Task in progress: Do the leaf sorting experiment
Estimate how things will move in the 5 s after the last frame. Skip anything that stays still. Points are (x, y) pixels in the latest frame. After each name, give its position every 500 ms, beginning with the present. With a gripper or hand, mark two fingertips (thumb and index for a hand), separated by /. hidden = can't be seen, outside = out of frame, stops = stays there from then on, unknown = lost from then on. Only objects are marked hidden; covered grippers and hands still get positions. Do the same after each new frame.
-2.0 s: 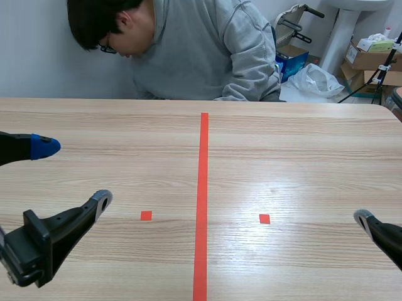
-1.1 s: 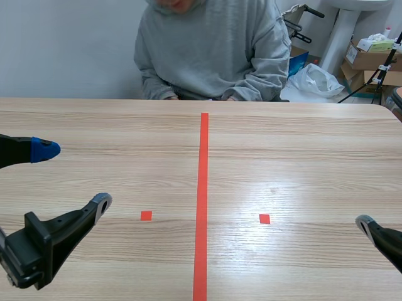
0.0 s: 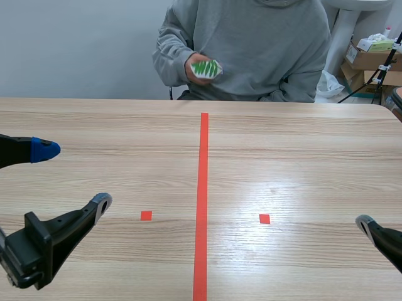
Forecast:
green compound leaf card on purple base: (206, 70) (199, 130) (200, 151) stops
hand on the left: (210, 62)/(205, 80) (211, 144)/(194, 158) (214, 165)/(196, 174) (224, 111)/(216, 117) outside outside outside outside outside outside outside
robot's left gripper: (57, 153)/(103, 193) (57, 153)/(103, 193) (57, 153)/(103, 193) (57, 153)/(103, 193) (57, 153)/(103, 193) (57, 153)/(103, 193) (57, 153)/(103, 193) (57, 153)/(103, 193) (57, 153)/(103, 193) (92, 132)/(128, 170) (163, 145)/(187, 177)

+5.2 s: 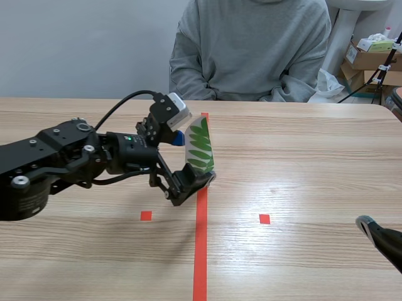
green compound leaf card on purple base: (200, 151) (200, 152) (200, 153) (157, 137) (84, 109) (58, 100) (64, 112) (64, 123) (58, 125) (54, 124) (53, 124)
robot's left gripper: (185, 144)/(209, 173) (210, 156)/(223, 172) (212, 163)/(212, 163) (210, 159)/(210, 159) (95, 92)/(95, 92) (54, 106)/(54, 106) (76, 119)/(76, 119) (75, 132)/(75, 132) (69, 127)/(80, 130) (21, 105)/(66, 118) (25, 74)/(73, 108)

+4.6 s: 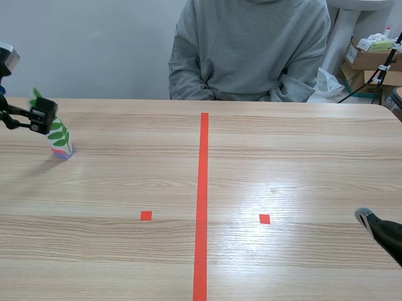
heart-shaped leaf card on red base: hidden hidden hidden (212, 81) (207, 128) (205, 156) stops
hand on the left: outside outside outside (224, 85)/(218, 97) (230, 140)/(198, 142) (233, 128)/(209, 126) (208, 96)/(201, 100) (156, 92)/(151, 98) outside outside outside
hand on the right: outside outside outside outside outside outside (185, 89)/(179, 98) (150, 92)/(149, 100) (158, 93)/(154, 100) outside outside
robot's left gripper: (3, 92)/(52, 106) (47, 75)/(94, 112) (87, 116)/(145, 172) (84, 143)/(142, 198) (82, 150)/(139, 204) (82, 148)/(140, 200) (82, 144)/(141, 196) stops
robot's right gripper: (366, 205)/outside (366, 205)/outside (366, 205)/outside (366, 205)/outside (366, 205)/outside (366, 205)/outside (366, 205)/outside (366, 205)/outside (366, 206)/outside (367, 209)/outside (372, 199)/outside

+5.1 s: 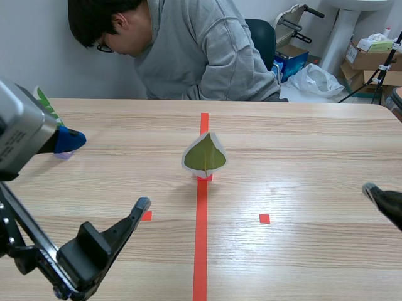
heart-shaped leaf card on red base: (205, 156) (205, 156) (205, 156) (205, 156) (204, 155) (203, 153) (253, 149) (335, 144) (385, 144) (385, 152) (384, 161)
robot's left gripper: (82, 144)/(141, 196) (82, 144)/(141, 196) (69, 135)/(132, 181) (69, 135)/(132, 181) (69, 135)/(132, 181) (69, 135)/(132, 181) (70, 134)/(133, 178) stops
robot's right gripper: (372, 180)/outside (291, 155)/(320, 130) (209, 149)/(232, 123) (195, 160)/(212, 142) (202, 152)/(206, 147) (203, 149)/(204, 149) (279, 117)/(279, 117) outside (394, 150)/(395, 150) (385, 154)/(395, 156) (360, 163)/outside

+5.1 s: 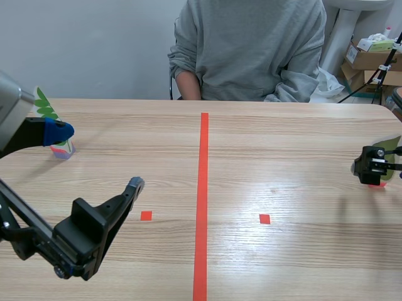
white ginkgo leaf card: hidden hidden hidden hidden (207, 99) (195, 131) (202, 172) stops
hand on the left: outside outside outside outside (210, 93)/(201, 108) (204, 132)/(181, 146) (217, 171)/(178, 179) outside outside outside outside
robot's left gripper: (70, 134)/(134, 177) (70, 135)/(134, 178) (52, 126)/(117, 169) stops
robot's right gripper: (357, 163)/outside (349, 150)/(395, 142) (326, 159)/(384, 123) (321, 152)/(379, 114) (325, 178)/(375, 143) (327, 182)/(376, 149) (327, 182)/(376, 149) (327, 182)/(376, 149) (327, 182)/(376, 149) (330, 183)/(380, 149) (330, 183)/(380, 149)

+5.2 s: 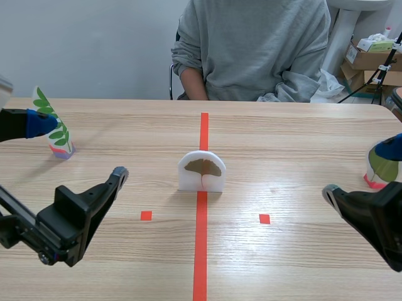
white ginkgo leaf card: (202, 172) (202, 172) (202, 172) (202, 172) (202, 172) (202, 172) (206, 170) (212, 168) (246, 169) (298, 173) (349, 177)
robot's right gripper: (332, 184)/(382, 149) (338, 187)/(389, 149) (312, 169)/(350, 143) (243, 157)/(269, 132) (195, 161)/(214, 140) (205, 171)/(223, 152) (192, 171)/(200, 162) (197, 164)/(199, 162) (249, 135)/(252, 134) (344, 142)/(347, 142) (350, 162)/(353, 162)

